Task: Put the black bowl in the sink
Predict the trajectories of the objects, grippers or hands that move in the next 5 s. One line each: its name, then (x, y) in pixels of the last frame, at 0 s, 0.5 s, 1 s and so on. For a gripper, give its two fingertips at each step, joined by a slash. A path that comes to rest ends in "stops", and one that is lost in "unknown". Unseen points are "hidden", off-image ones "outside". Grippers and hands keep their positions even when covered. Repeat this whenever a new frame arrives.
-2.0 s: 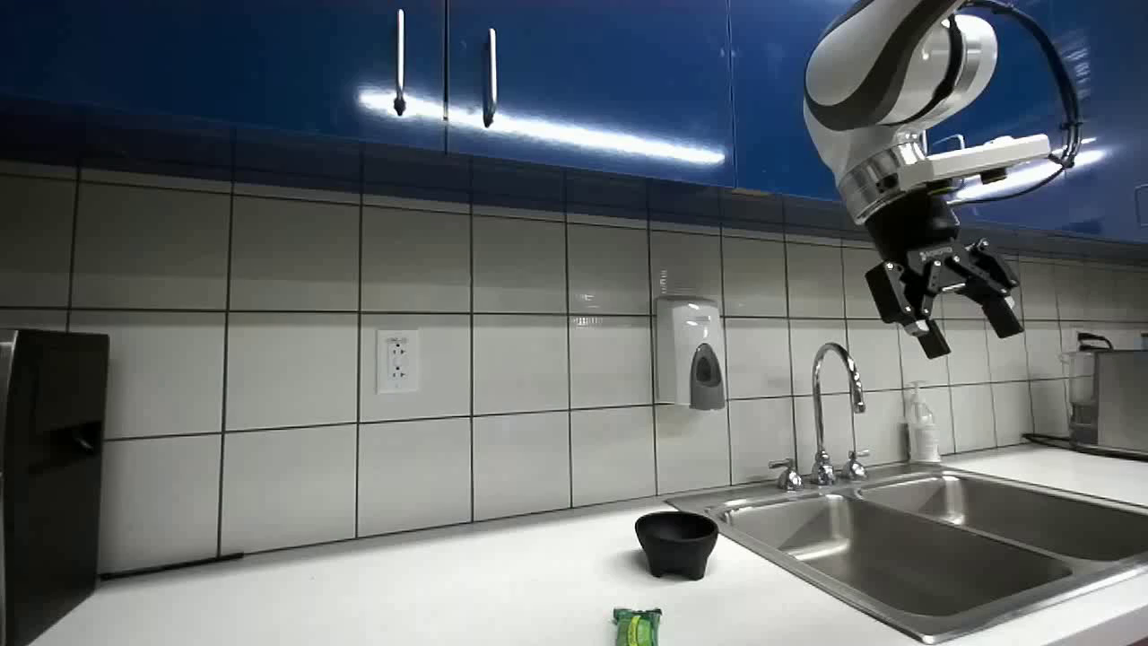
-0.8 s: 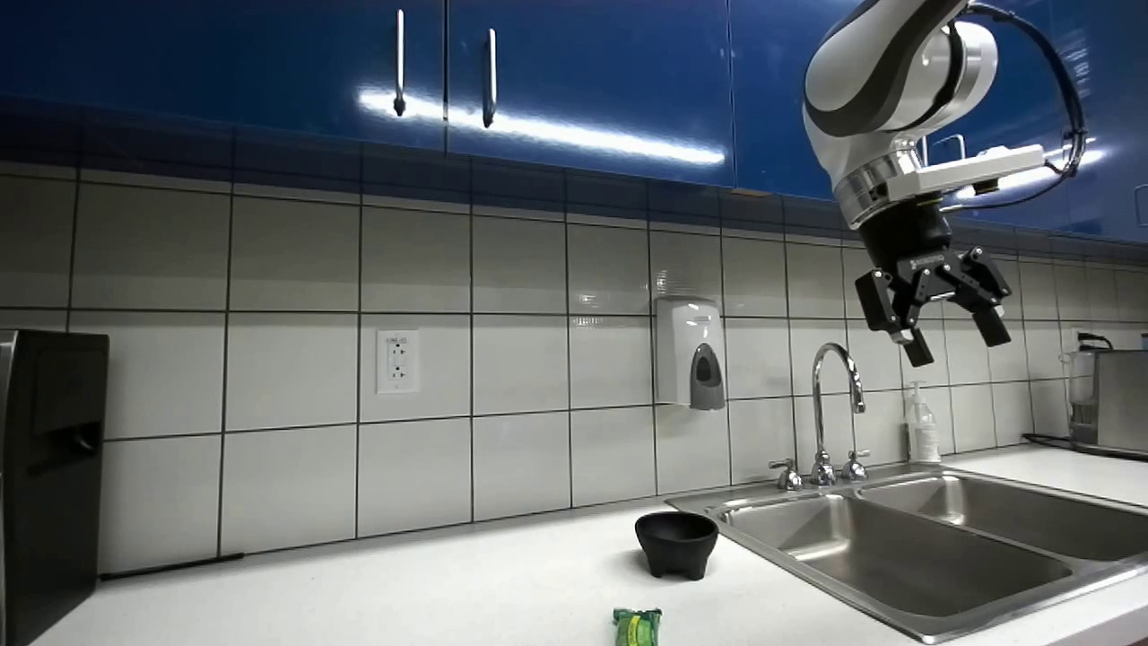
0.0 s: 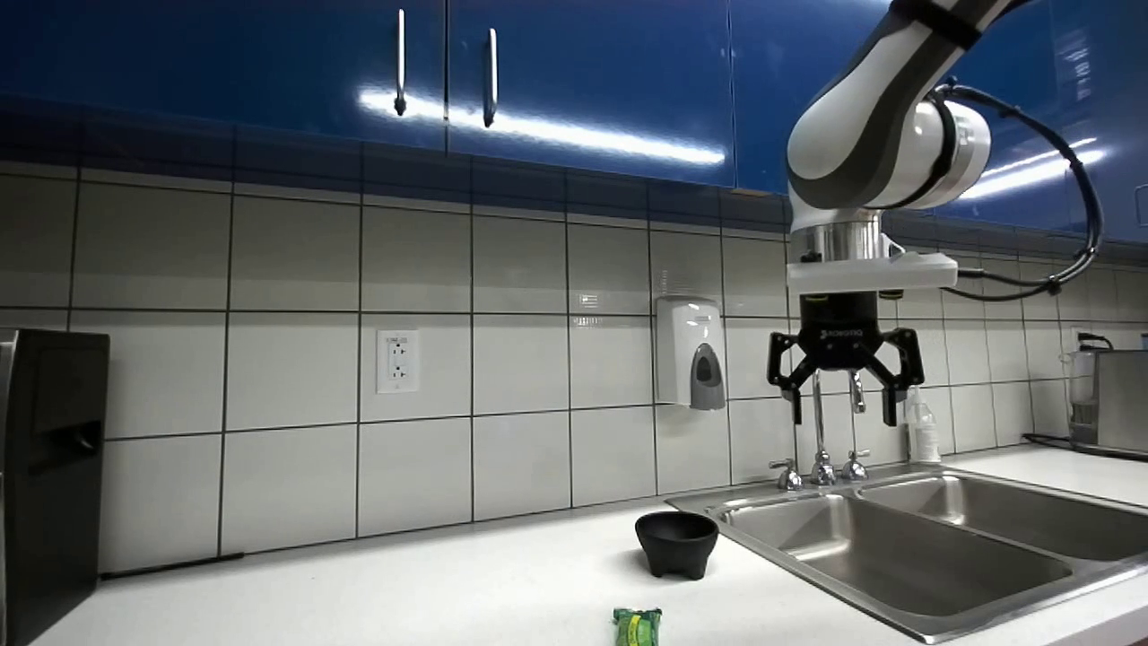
black bowl: (676, 544) (676, 544) (676, 544) (676, 544) (676, 544) (676, 544) (676, 544) (676, 544) (678, 541) (683, 531) (688, 520)
gripper: (885, 423)/(801, 423) (849, 456)/(771, 452) (801, 456)/(730, 454) (772, 477)/(704, 475) (750, 501)/(685, 497) (744, 508)/(681, 504) (745, 528)/(683, 523) (739, 543)/(689, 538) (722, 551)/(707, 549) (713, 542)/(707, 542) (723, 531)/(717, 530)

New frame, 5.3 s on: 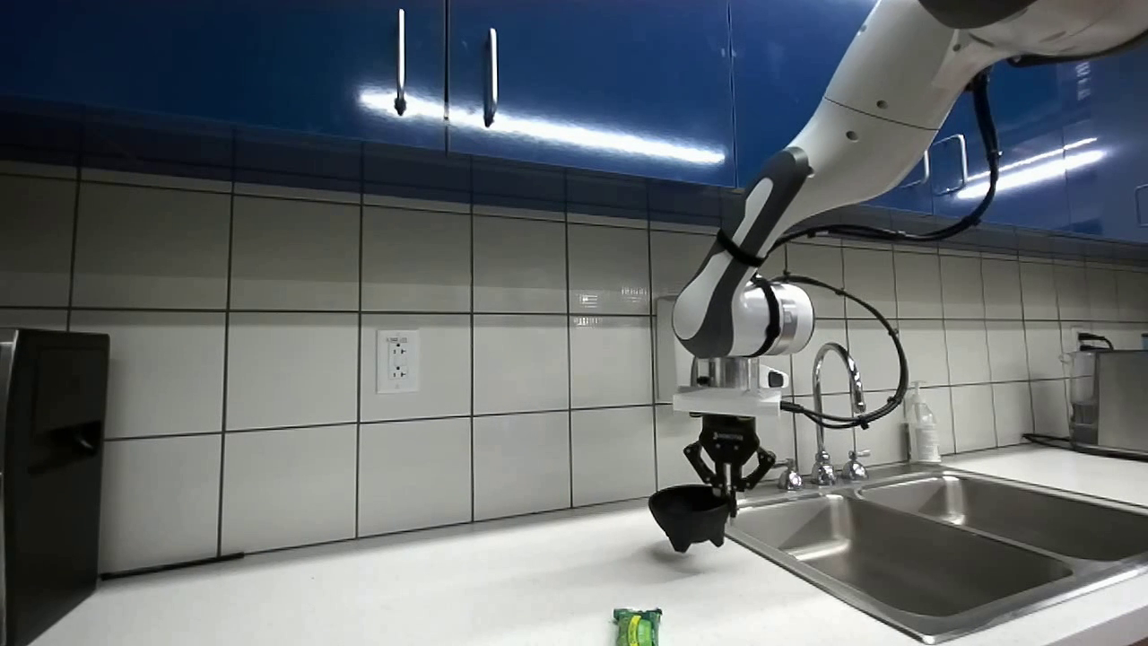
black bowl: (691, 515) (727, 497) (774, 484) (813, 480) (828, 491) (831, 508) (830, 525) (819, 536) (808, 550) (804, 561) (805, 569)
gripper: (731, 516)/(726, 515) (765, 501)/(760, 500) (816, 484)/(811, 483) (862, 482)/(856, 481) (875, 492)/(869, 491) (873, 512)/(868, 511) (874, 529)/(868, 528) (859, 537)/(855, 537) (849, 554)/(844, 553) (842, 566)/(837, 566) (843, 579)/(838, 578)

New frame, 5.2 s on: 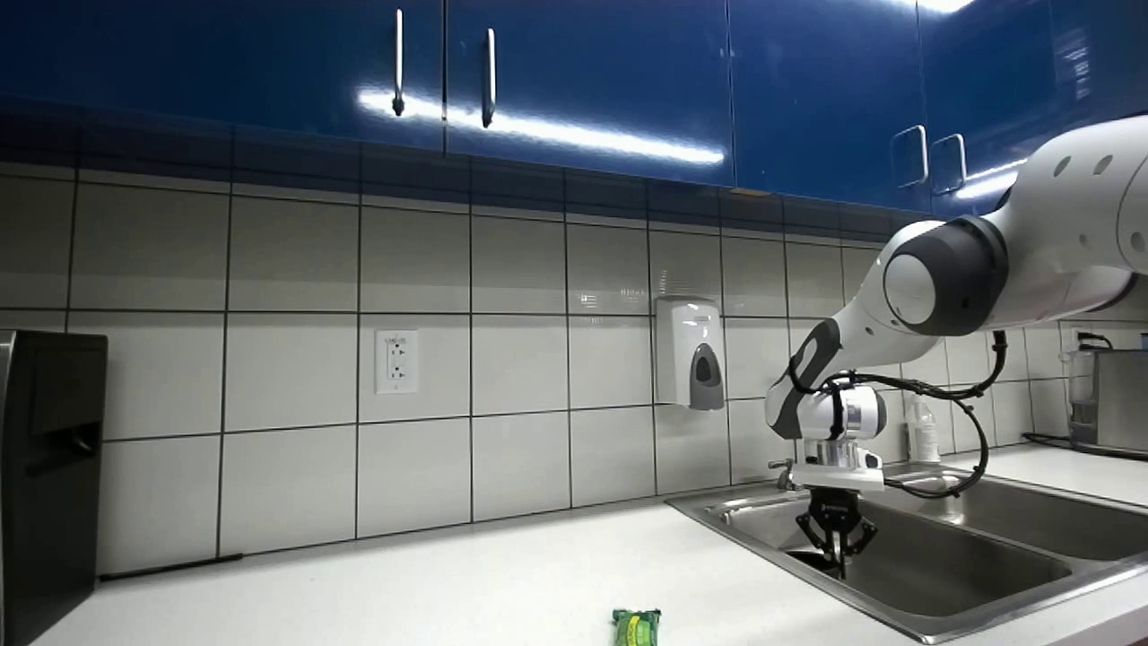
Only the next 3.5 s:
gripper: (843, 578)/(838, 578) (858, 584)/(826, 579) (866, 571)/(812, 565) (862, 553)/(808, 547) (852, 511)/(799, 506) (855, 479)/(801, 476) (871, 460)/(815, 458) (893, 438)/(836, 436)

